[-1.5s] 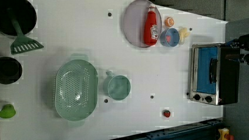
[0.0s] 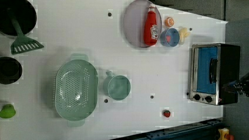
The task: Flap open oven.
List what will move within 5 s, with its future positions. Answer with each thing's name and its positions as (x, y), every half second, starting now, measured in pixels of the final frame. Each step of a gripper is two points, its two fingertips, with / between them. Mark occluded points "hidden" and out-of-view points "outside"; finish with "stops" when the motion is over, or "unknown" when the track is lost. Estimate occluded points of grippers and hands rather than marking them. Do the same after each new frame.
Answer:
blue oven door with black handle: (206, 70) (206, 70) (206, 70) (206, 70) (206, 70) (205, 70) (205, 70) (199, 70) (193, 70) (186, 69) (186, 69)
robot gripper: (225, 90)/(223, 87) (223, 85)/(220, 83) (222, 80)/(218, 79) (220, 76)/(216, 75) (218, 74)/(213, 73) (217, 72)/(211, 72) (214, 70)/(208, 70) (200, 70)/(195, 70) (187, 71)/(182, 70) (176, 71)/(171, 71) (176, 69)/(170, 69)

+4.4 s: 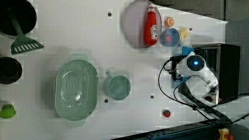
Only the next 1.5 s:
robot gripper: (176, 72)/(171, 71) (176, 70)/(170, 69) (181, 64)/(174, 63) (201, 59)/(196, 55)

